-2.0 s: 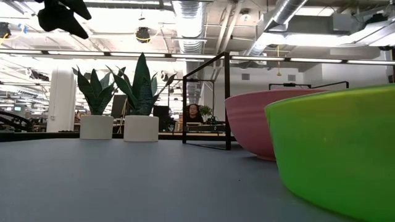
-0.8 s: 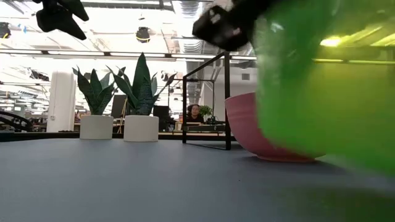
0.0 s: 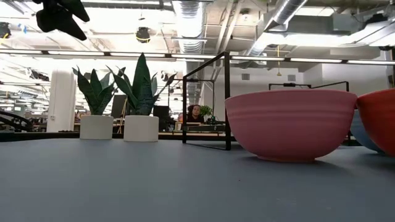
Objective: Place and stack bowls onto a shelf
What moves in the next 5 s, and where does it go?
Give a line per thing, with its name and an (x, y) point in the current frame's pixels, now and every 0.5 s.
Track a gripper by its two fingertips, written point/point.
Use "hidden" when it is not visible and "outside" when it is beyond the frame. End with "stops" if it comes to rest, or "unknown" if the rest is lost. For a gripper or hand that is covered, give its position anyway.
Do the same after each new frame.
small lime green bowl: hidden (280, 43) (290, 80) (294, 89) (293, 92) (291, 95) (291, 99) stops
robot's right gripper: outside (307, 56)/(307, 56) (310, 82)/(311, 82) (319, 89)/(320, 90) (310, 92)/(311, 92) (309, 95)/(310, 96) (306, 99)/(311, 100) (297, 87)/(312, 91) (313, 61)/(325, 69) (358, 79)/(363, 78) (364, 98)/(351, 95)

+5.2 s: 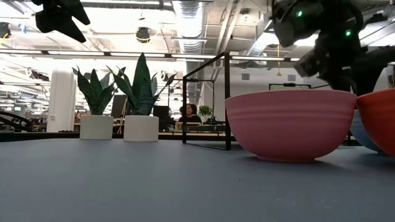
blue bowl: (386, 126) (386, 126) (381, 123) (350, 100) (301, 87) (252, 89) (249, 97) (247, 105) (246, 109) stops
robot's right gripper: (365, 106)/(348, 102) (357, 122)/(342, 119) (352, 114)/(351, 114) (359, 88)/(359, 88) (294, 74)/(295, 74) (277, 87)/(278, 87) (273, 100)/(274, 100) (267, 101)/(273, 102) (254, 55)/(263, 60) (307, 22)/(318, 28) (309, 81)/(322, 85)

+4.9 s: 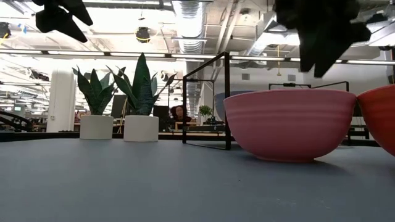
pink bowl: (290, 125) (290, 125) (305, 120) (275, 38) (260, 24) (253, 59) (246, 79) (245, 87) (247, 93) (248, 99) (248, 99)
robot's right gripper: (306, 71)/(319, 77) (312, 103)/(324, 108) (323, 118)/(324, 118) (291, 40)/(291, 41) (282, 23)/(282, 23) (270, 64)/(271, 64) (265, 84)/(265, 84) (263, 86)/(264, 87) (262, 86)/(264, 87) (252, 70)/(260, 75) (258, 72)/(258, 72)

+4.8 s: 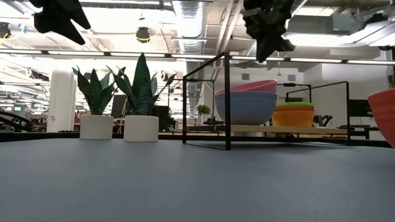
robot's right gripper: (257, 60)/(261, 62) (257, 83)/(257, 83) (252, 87)/(252, 87) (247, 75)/(247, 75) (258, 66)/(258, 66) (264, 85)/(264, 85) (273, 53)/(274, 56) (363, 79)/(363, 81) (368, 66)/(367, 71) (380, 40)/(376, 47) (375, 72)/(354, 88)

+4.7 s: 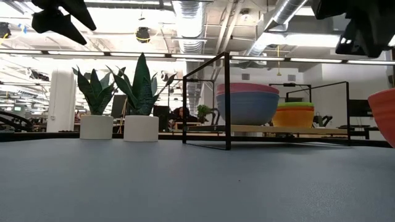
red bowl: (390, 118) (388, 119) (376, 100) (311, 20) (256, 49) (249, 74) (247, 80) (247, 86) (248, 93) stops
robot's right gripper: (383, 44)/(375, 56) outside/(363, 109) (389, 129)/(387, 130) (297, 39)/(297, 39) (265, 68)/(266, 68) (259, 87)/(259, 87) (257, 88)/(257, 88) (254, 86)/(255, 87) (250, 84)/(254, 89) (239, 39)/(243, 46) (255, 61)/(257, 68)

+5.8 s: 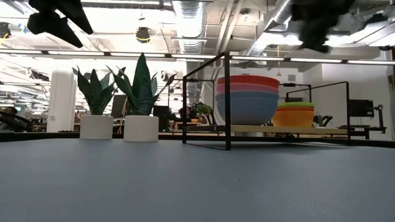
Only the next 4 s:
teal bowl: hidden hidden hidden hidden hidden hidden (261, 25) (255, 59) (252, 79)
robot's right gripper: (288, 42)/(289, 50) outside outside outside outside (354, 21)/(353, 22) (259, 45)/(260, 46) (264, 74)/(264, 74) (257, 82)/(259, 83)

